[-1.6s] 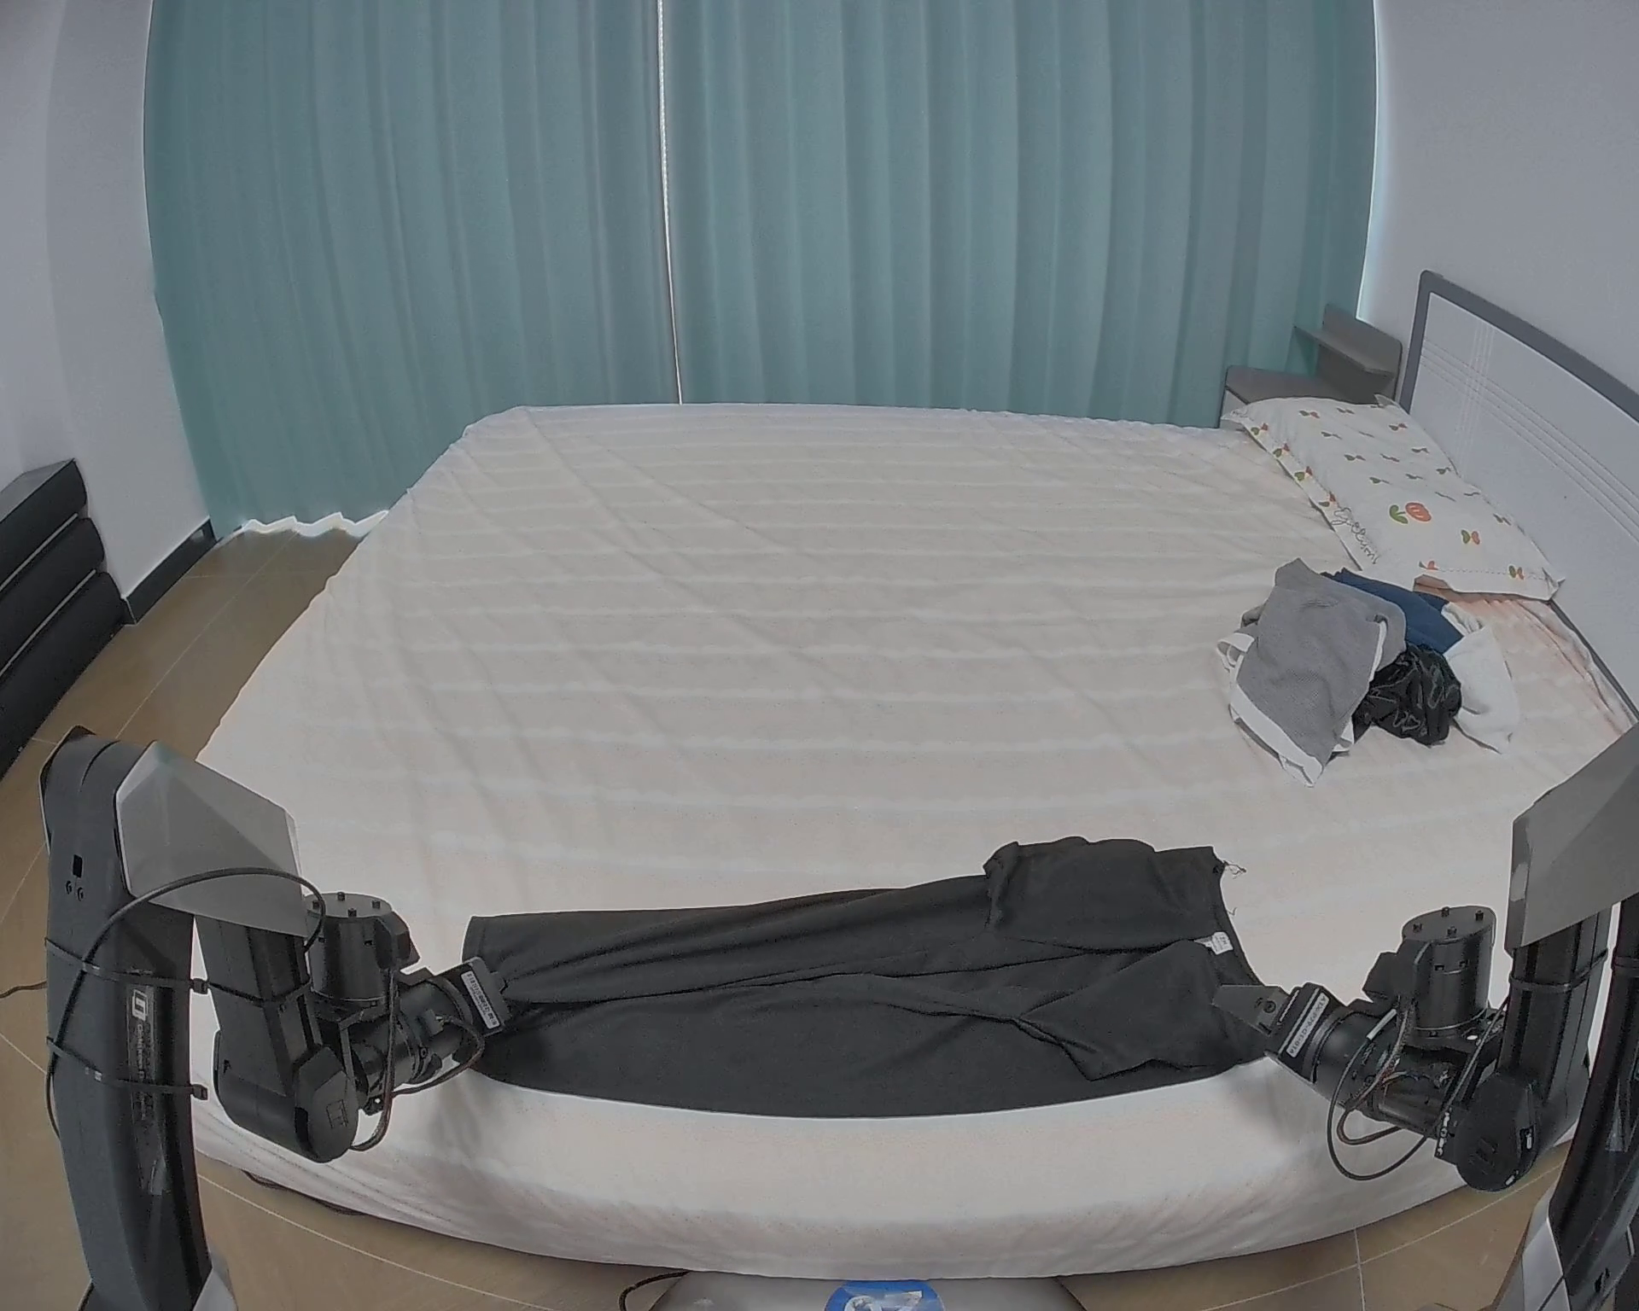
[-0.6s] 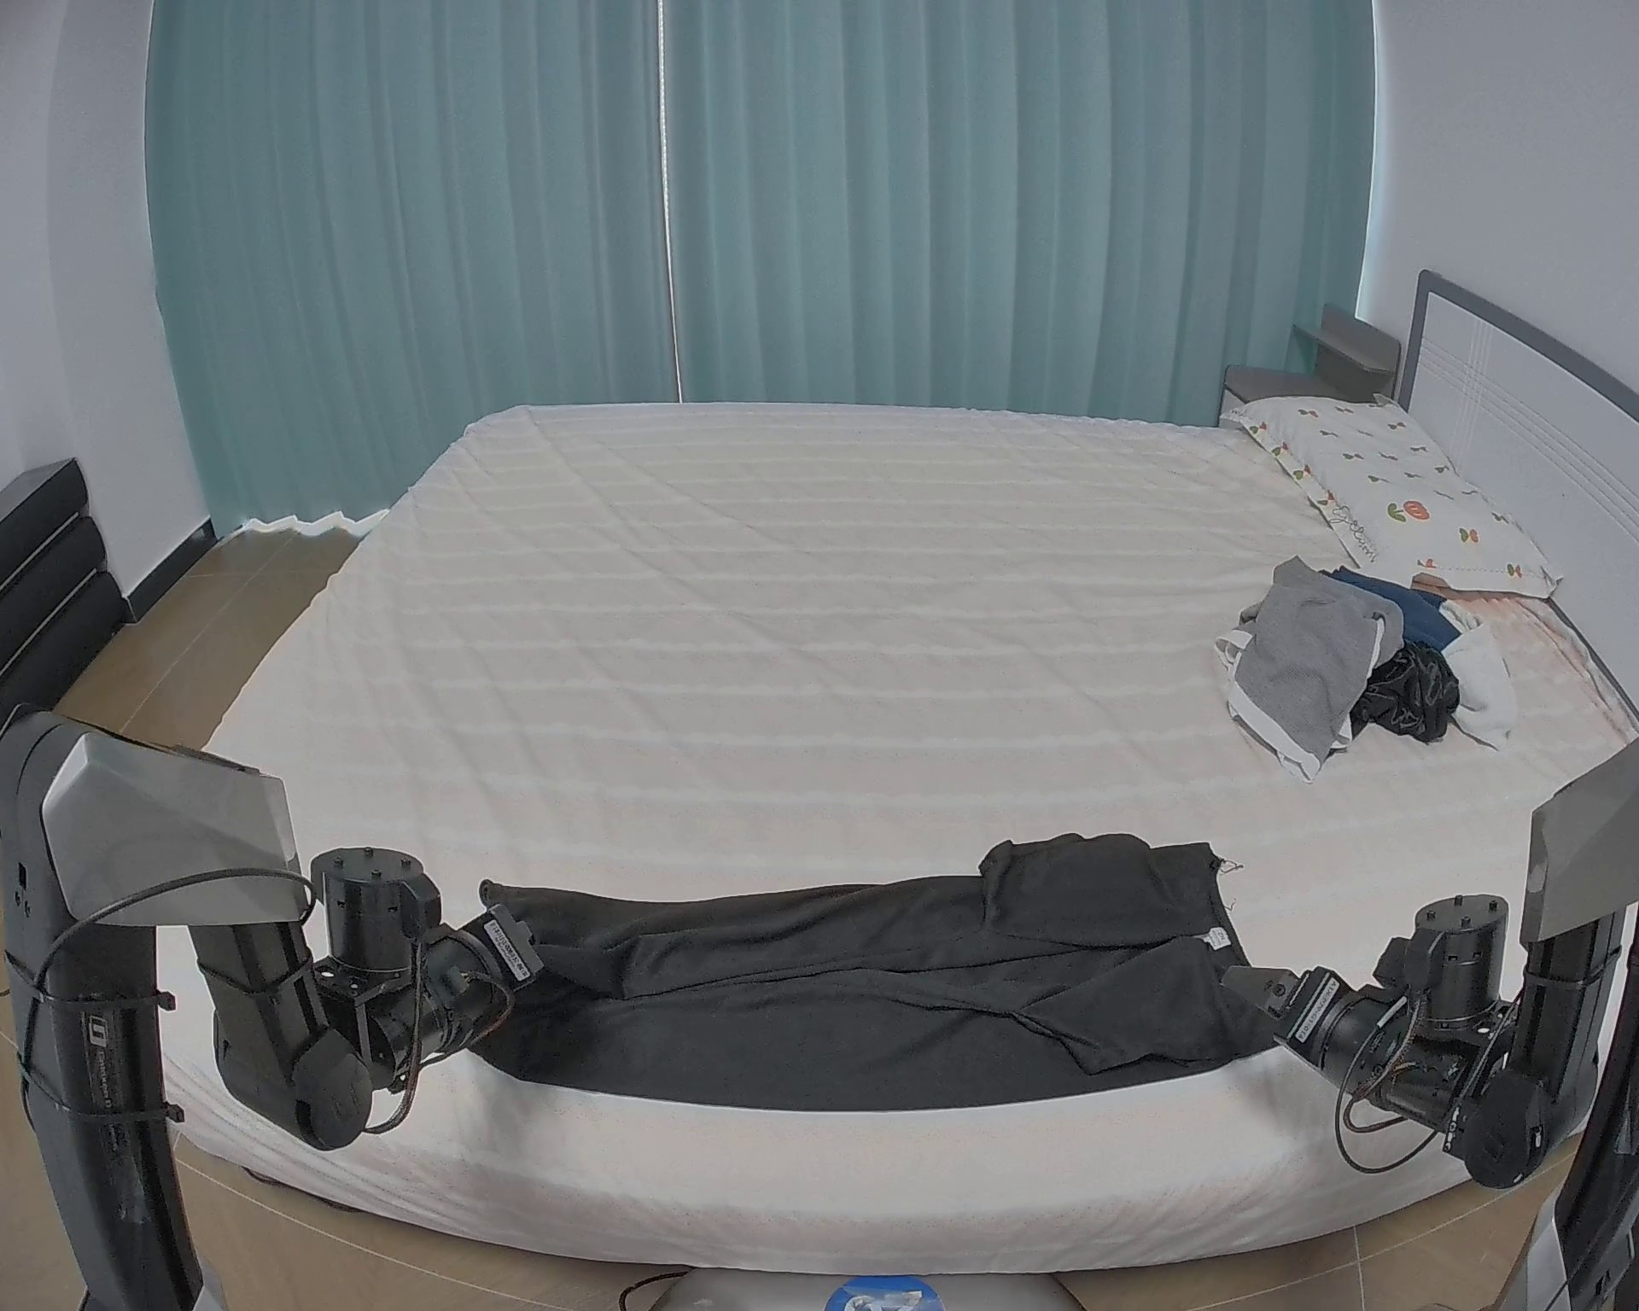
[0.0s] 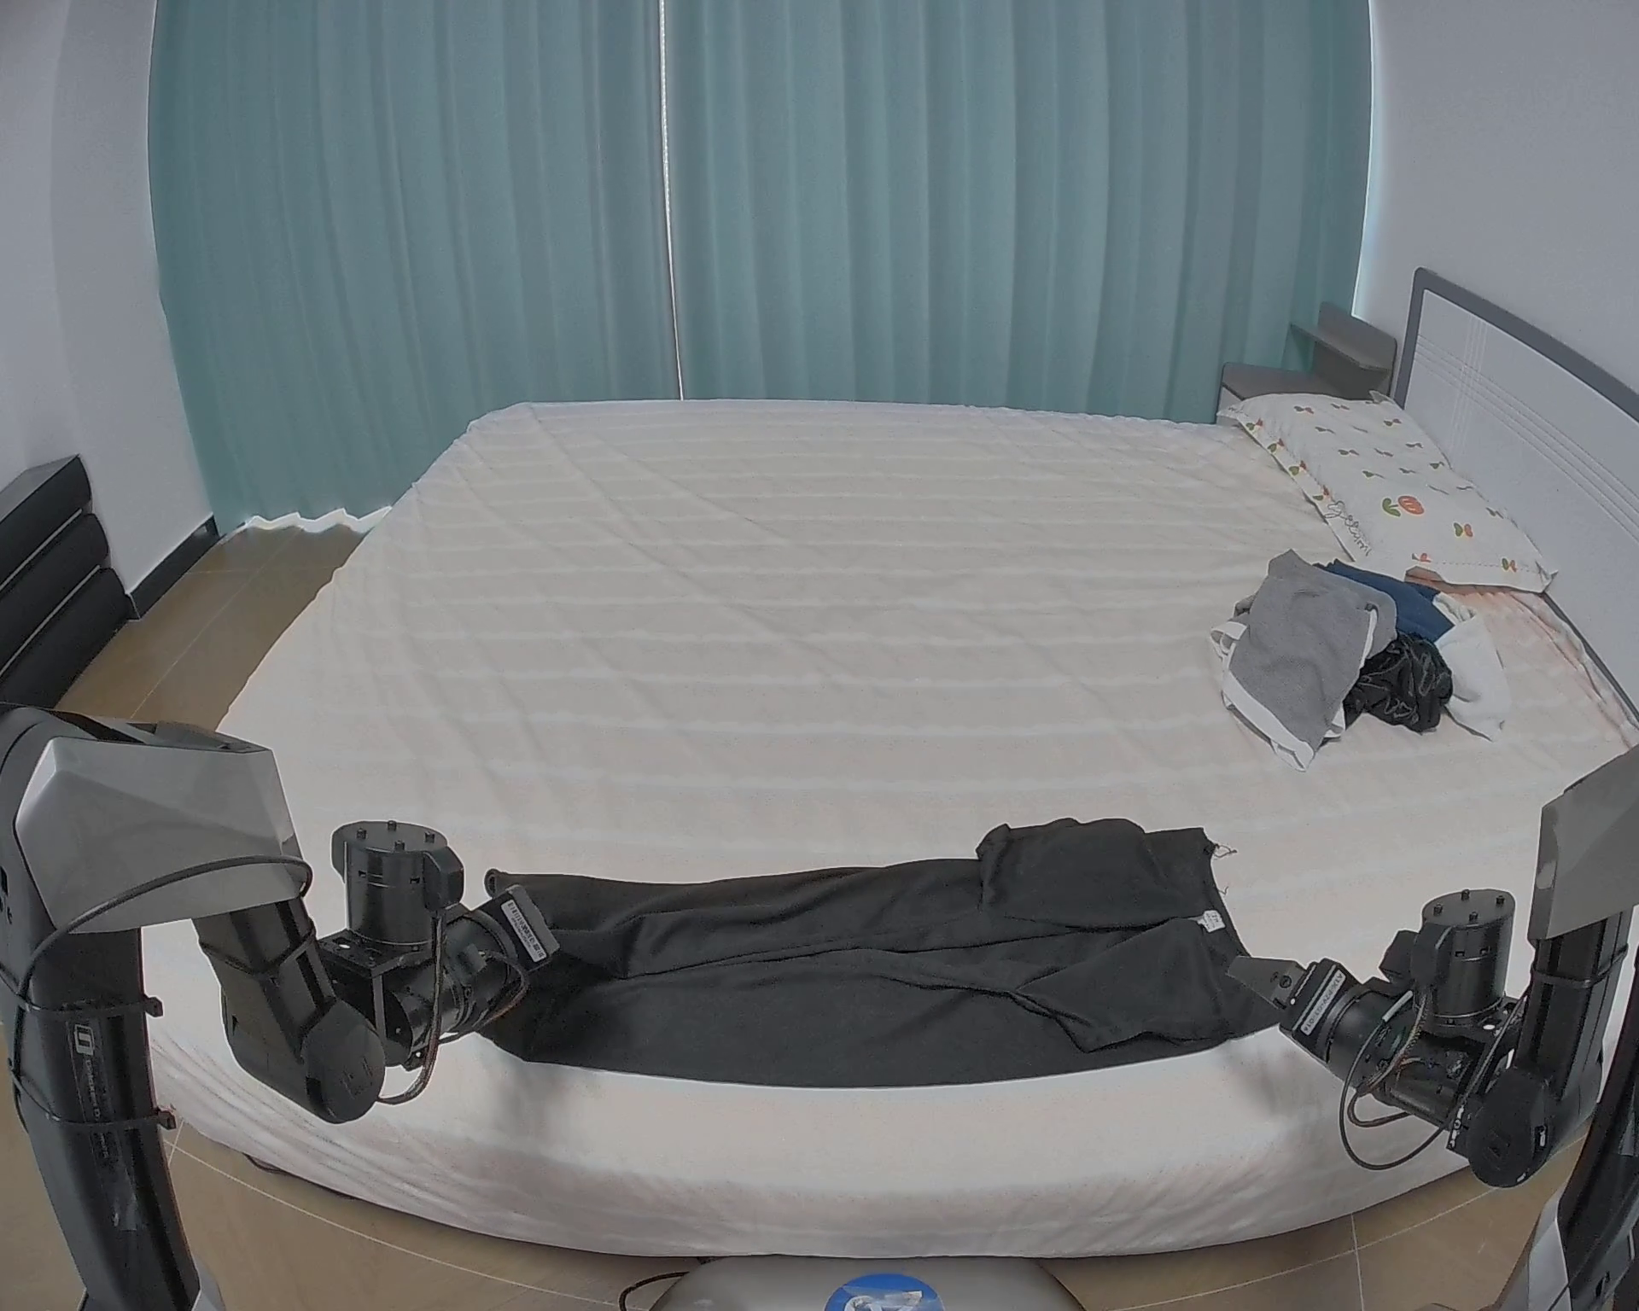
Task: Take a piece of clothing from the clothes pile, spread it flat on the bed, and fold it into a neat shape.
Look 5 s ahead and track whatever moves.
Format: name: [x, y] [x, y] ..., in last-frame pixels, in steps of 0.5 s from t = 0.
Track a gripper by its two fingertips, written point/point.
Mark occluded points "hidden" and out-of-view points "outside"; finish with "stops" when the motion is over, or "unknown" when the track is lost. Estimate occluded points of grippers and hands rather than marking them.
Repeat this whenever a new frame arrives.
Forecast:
black trousers: [891, 965] [894, 954] [884, 945] [836, 945] [769, 949] [720, 957] [694, 964] [689, 965] [689, 965] [690, 952] [691, 929]
robot's left gripper: [528, 917]/[534, 913] [528, 902]/[534, 898] [567, 910]/[574, 906] [646, 883]/[654, 879] [745, 864]/[753, 860] [805, 864]/[814, 860] [781, 887]/[850, 850] [676, 921]/[784, 849] [580, 965]/[661, 875] [544, 985]/[619, 892] [545, 983]/[620, 891]
robot's right gripper: [1241, 959]/[1308, 1016] [1242, 958]/[1310, 1015] [1242, 958]/[1310, 1015] [1243, 958]/[1310, 1015] [1243, 958]/[1310, 1015] [1242, 959]/[1309, 1015] [1239, 962]/[1307, 1018] [1239, 964]/[1307, 1020] [1210, 978]/[1282, 1028] [1169, 1011]/[1251, 1044] [1117, 977]/[1202, 1010]

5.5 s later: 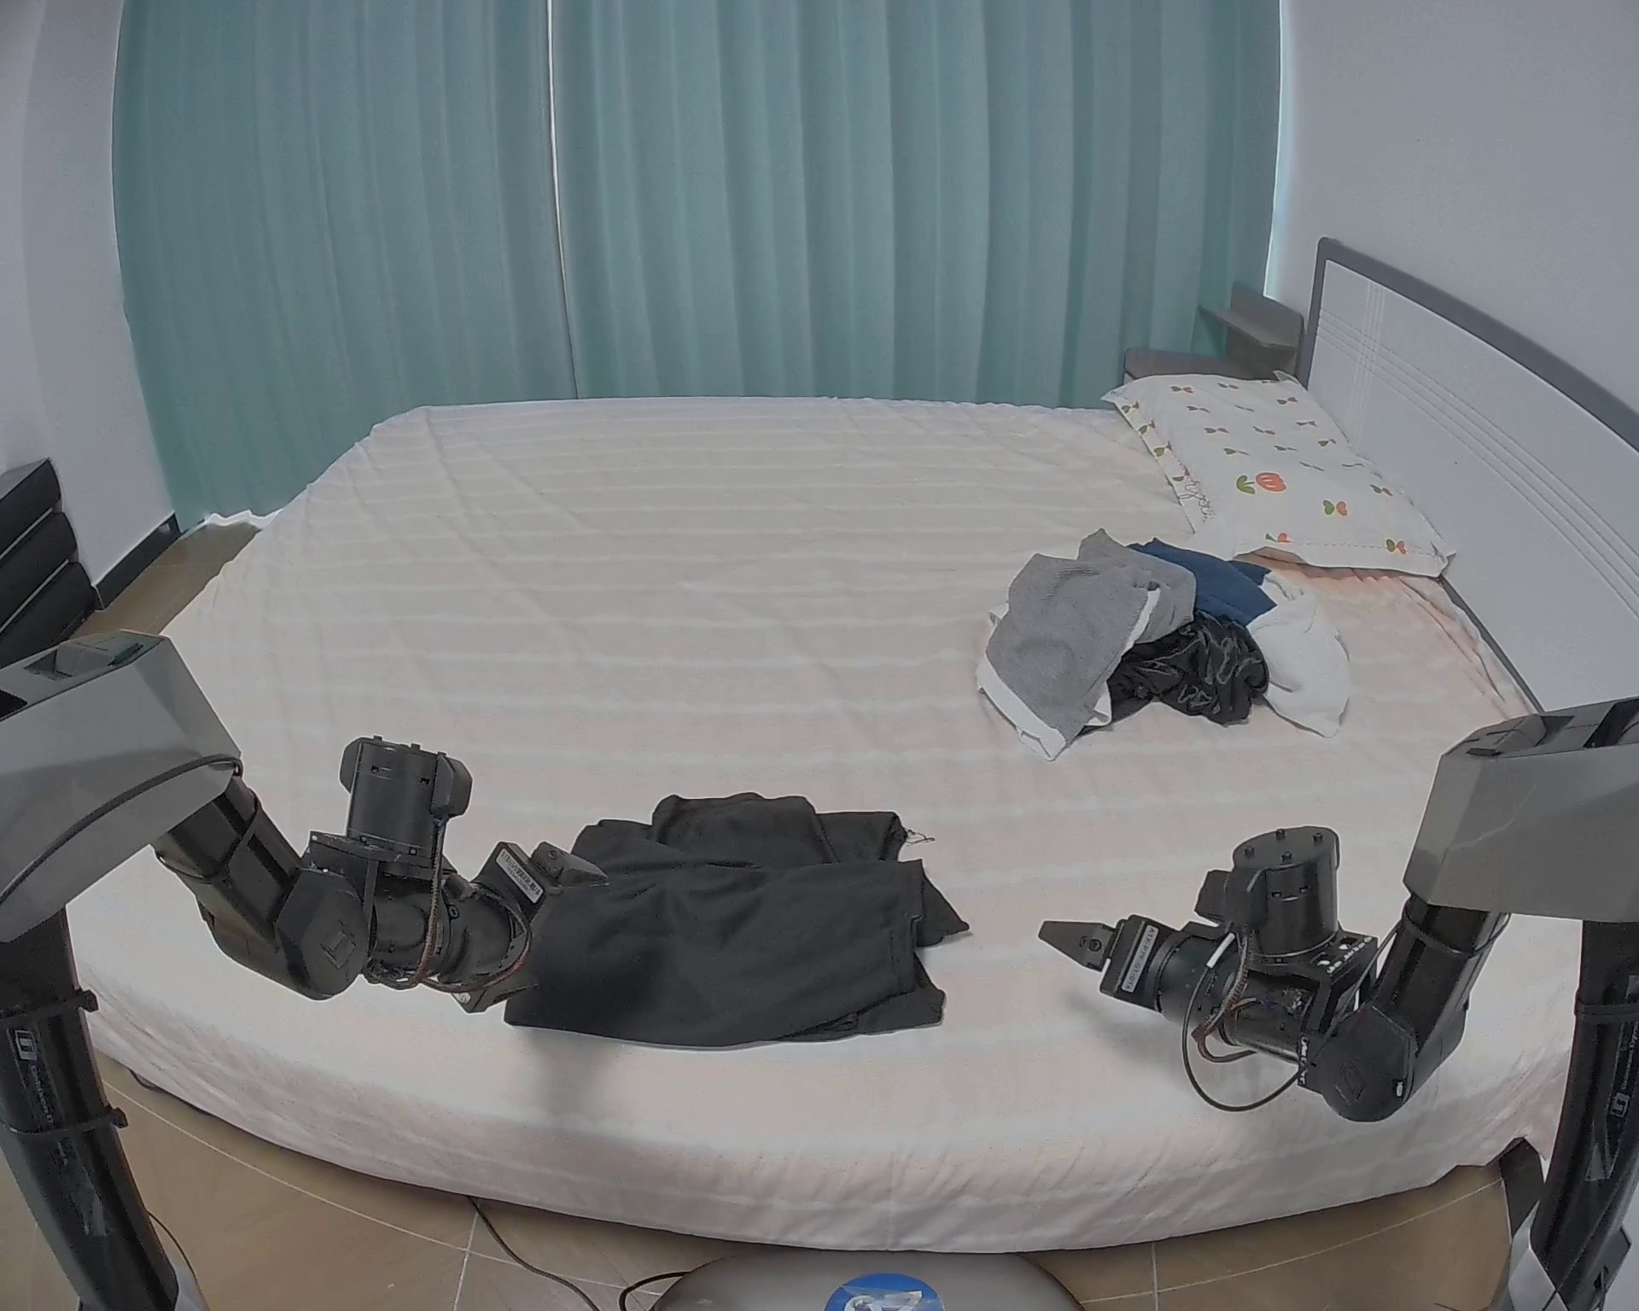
black trousers: [732, 927] [843, 929] [940, 929] [939, 947] [938, 965] stops
robot's right gripper: [1051, 920]/[1140, 955] [1018, 890]/[1104, 929] [1054, 870]/[1135, 915] [1085, 867]/[1163, 915] [1047, 887]/[1127, 930] [1101, 886]/[1105, 889] [1121, 840]/[1126, 843] [1120, 880]/[1125, 883] [1108, 844]/[1185, 892] [1071, 849]/[1146, 896] [1105, 854]/[1110, 858]

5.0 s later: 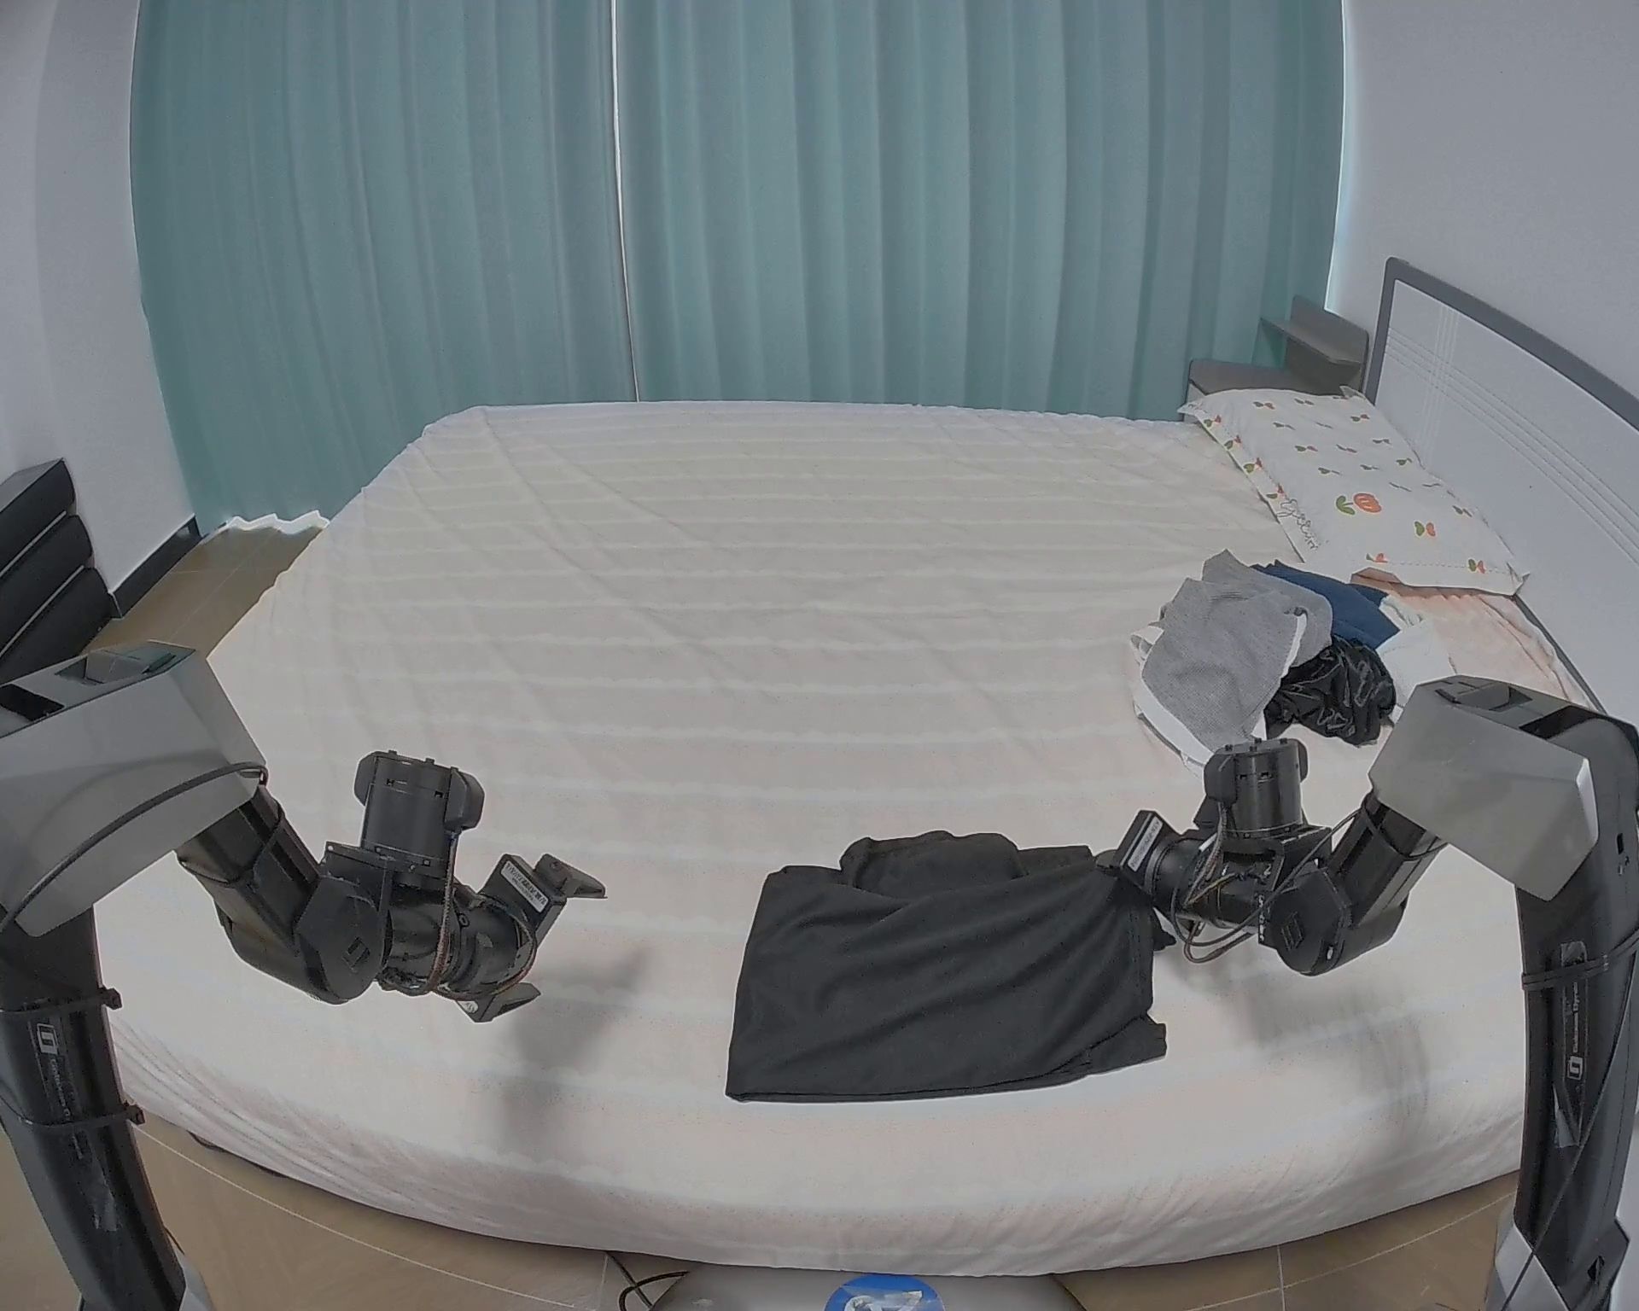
black trousers: [942, 976] [949, 971] [948, 973] [948, 973] [951, 973] [955, 973] [956, 981] [958, 1007] [944, 1013] [927, 1016] [927, 1014]
robot's left gripper: [537, 986]/[600, 890] [535, 987]/[598, 892] [537, 988]/[601, 894] [537, 989]/[601, 895] [537, 988]/[601, 894] [537, 986]/[601, 892] [551, 988]/[616, 892] [603, 1013]/[680, 921] [620, 1024]/[700, 935] [647, 976]/[742, 912] [704, 936]/[801, 886]
robot's right gripper: [1105, 854]/[1110, 858] [1126, 818]/[1130, 822] [1105, 825]/[1174, 873] [1100, 927]/[1176, 955] [1139, 971]/[1143, 973] [1158, 993]/[1163, 994] [1126, 979]/[1208, 995] [1135, 946]/[1214, 970] [1125, 943]/[1204, 969] [1108, 932]/[1185, 966] [1092, 907]/[1165, 948]

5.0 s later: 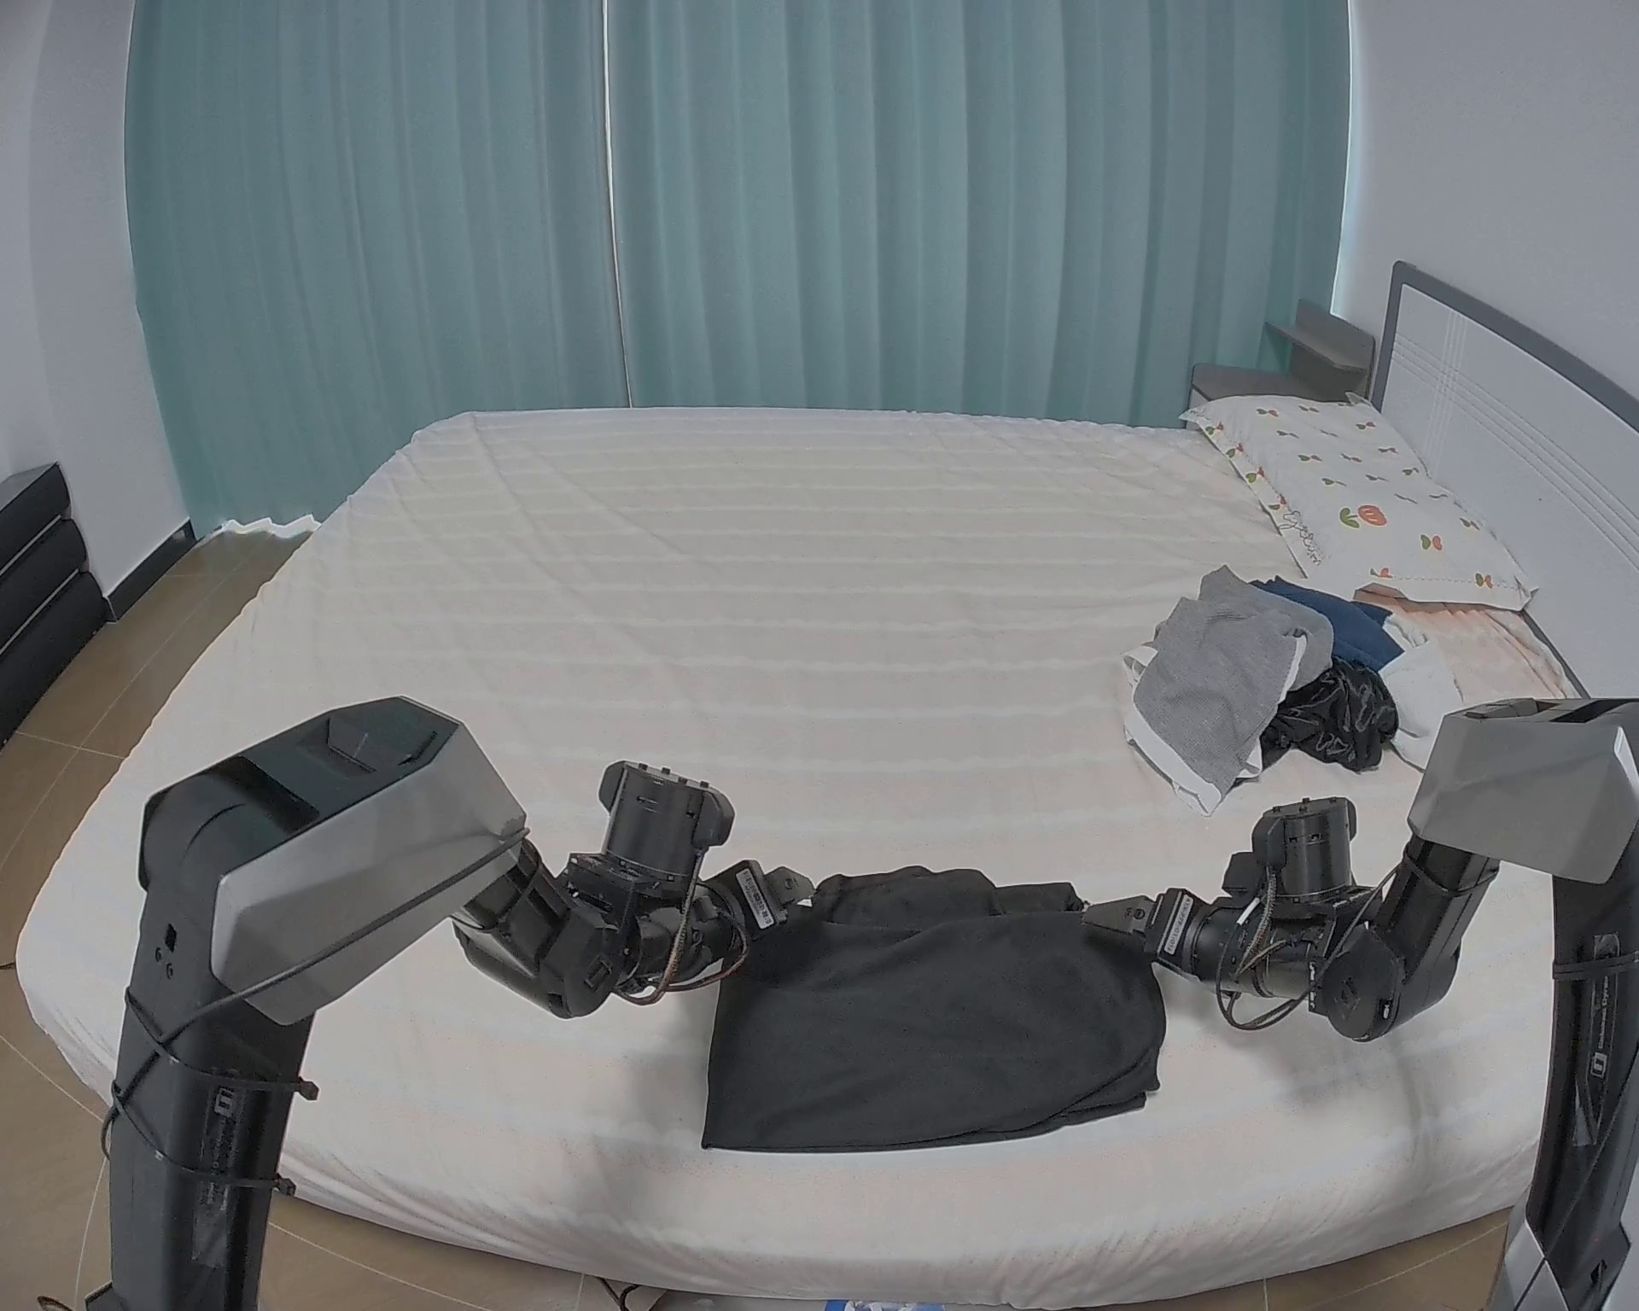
black trousers: [927, 1014] [925, 1009] [925, 1006] [925, 1003] [925, 1001] [935, 980] [967, 944] [1009, 909] [986, 909] stops
robot's left gripper: [704, 936]/[801, 886] [743, 908]/[749, 904] [723, 897]/[729, 894] [720, 895]/[725, 891] [680, 933]/[768, 873] [665, 979]/[760, 917] [670, 981]/[766, 919] [686, 983]/[784, 920] [711, 968]/[808, 902] [711, 968]/[808, 903] [725, 970]/[823, 906]
robot's right gripper: [1092, 907]/[1165, 948] [1088, 909]/[1128, 931] [1118, 889]/[1122, 892] [1119, 870]/[1123, 873] [1089, 854]/[1160, 902] [1103, 932]/[1181, 958] [1090, 952]/[1168, 972] [1136, 932]/[1211, 956] [1129, 919]/[1204, 945] [1148, 939]/[1155, 942] [1168, 947]/[1172, 949]

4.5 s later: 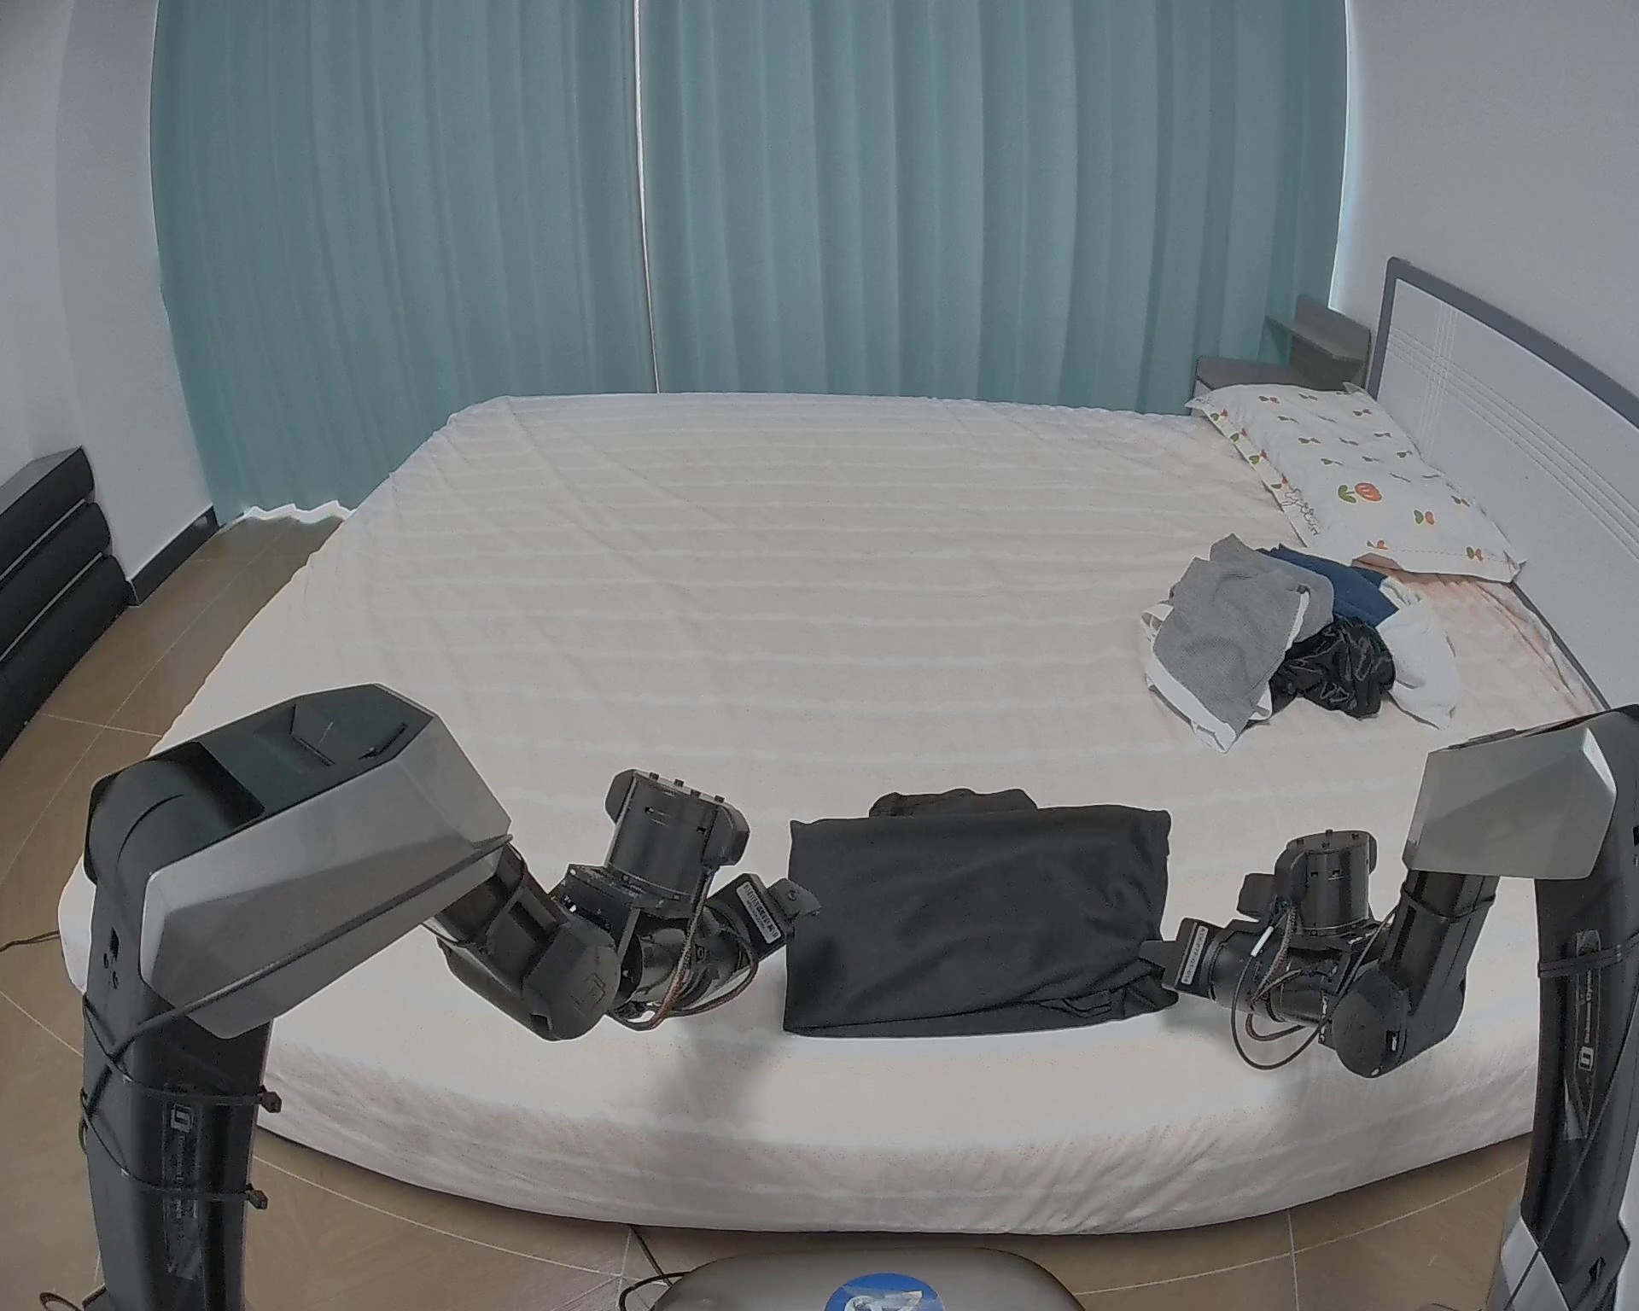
black trousers: [976, 917] [979, 917] [982, 917] [964, 918] [935, 923] [919, 929] [919, 930] [918, 931] [916, 932] stops
robot's left gripper: [711, 968]/[808, 903] [725, 970]/[823, 906] [737, 985]/[837, 924] [737, 977]/[834, 911] [739, 920]/[833, 854] [689, 896]/[780, 837] [710, 932]/[807, 885] [756, 915]/[767, 910] [748, 924]/[756, 921] [735, 920]/[742, 916] [716, 921]/[723, 917]
robot's right gripper: [1148, 939]/[1155, 942] [1168, 947]/[1172, 949] [1145, 932]/[1216, 956] [1248, 918]/[1315, 975] [1259, 922]/[1325, 981] [1251, 937]/[1319, 994] [1247, 942]/[1314, 999] [1249, 937]/[1315, 994] [1254, 932]/[1317, 992] [1255, 941]/[1319, 1001] [1253, 949]/[1317, 1008]

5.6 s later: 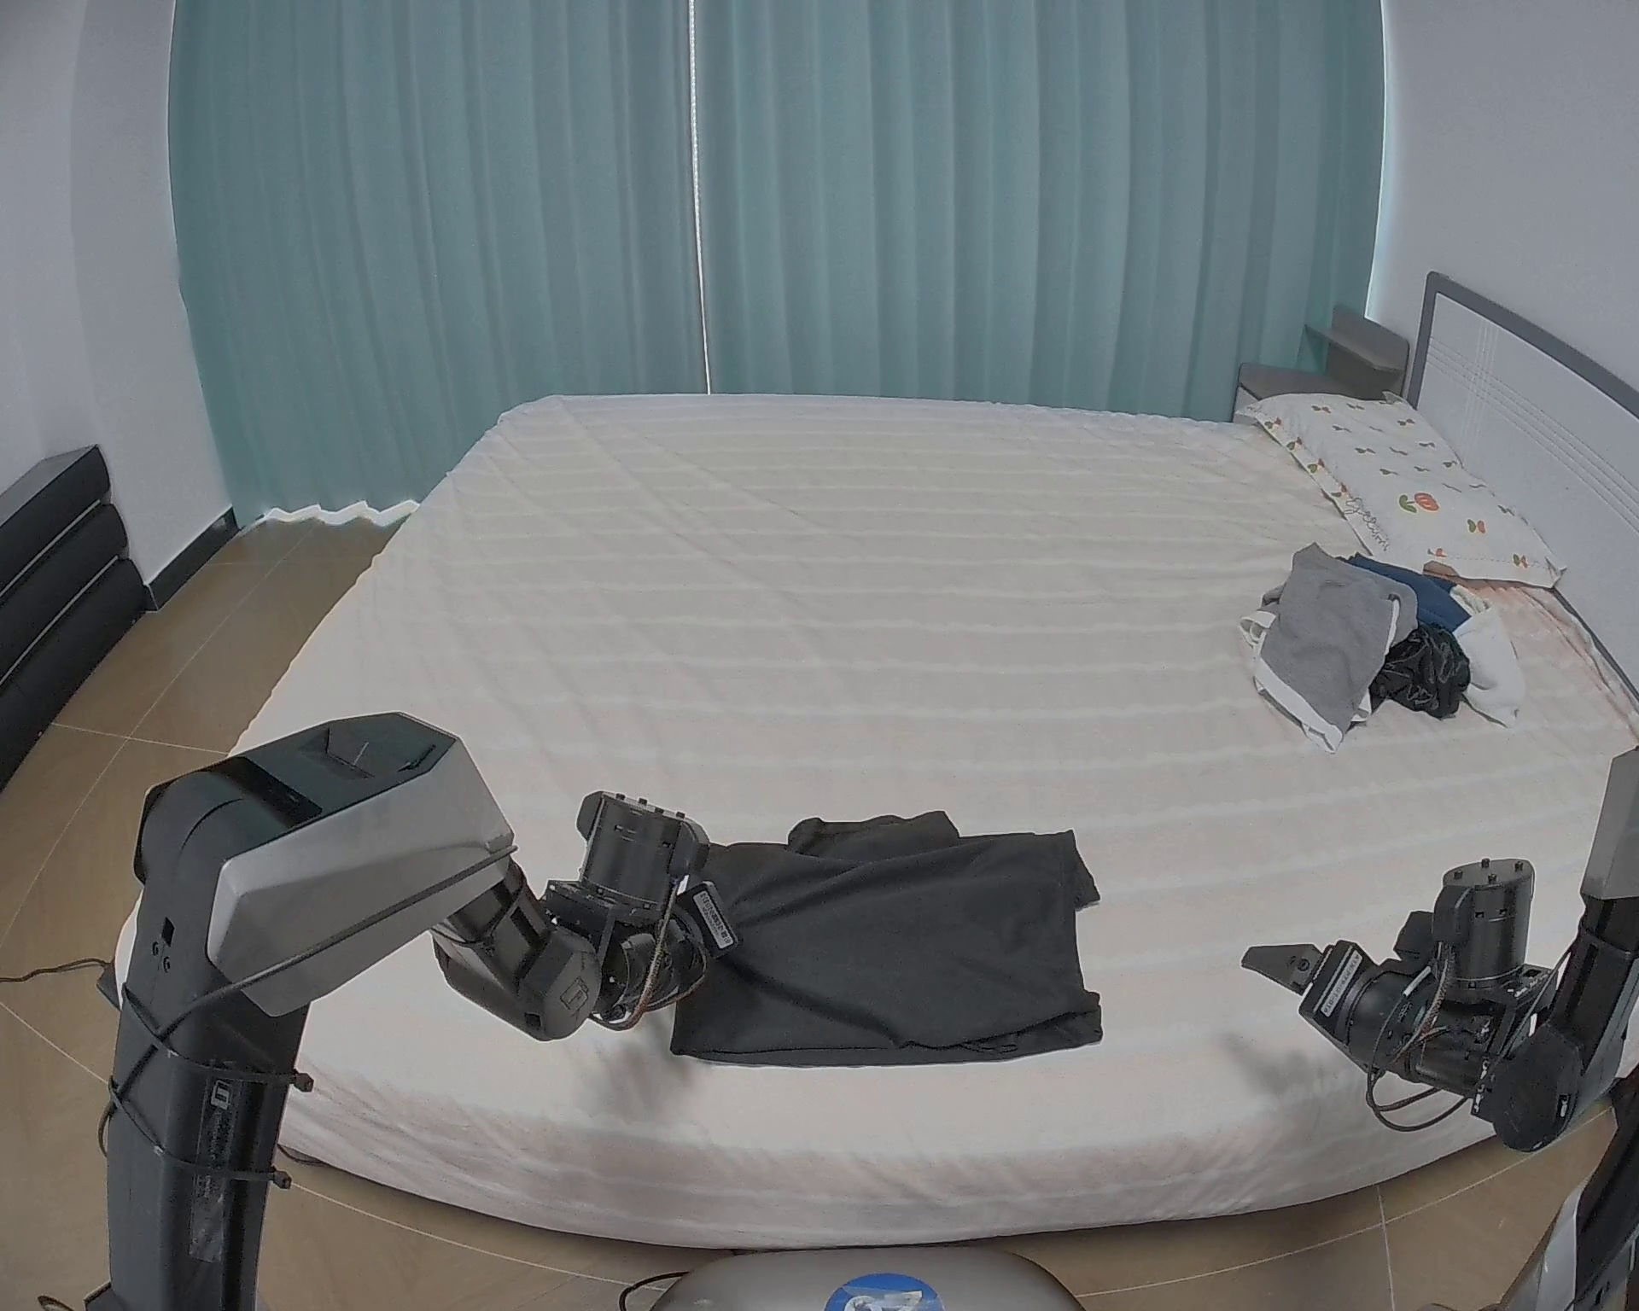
robot's left gripper: [690, 932]/[697, 928] [688, 938]/[696, 934] [690, 951]/[698, 948] [659, 972]/[759, 923] [623, 896]/[728, 839] [513, 828]/[630, 782] [334, 810]/[456, 775] [121, 851]/[228, 816] [49, 990]/[141, 988] [34, 1064]/[128, 1091] [24, 1056]/[131, 1103]
robot's right gripper: [1253, 950]/[1317, 1008] [1252, 951]/[1317, 1010] [1252, 954]/[1317, 1012] [1253, 953]/[1317, 1011] [1285, 913]/[1350, 965] [1382, 875]/[1462, 892] [1492, 1019]/[1587, 977] [1550, 1080]/outside [1533, 1094]/[1627, 1044] [1526, 1112]/[1616, 1049] [1530, 1112]/[1620, 1045]

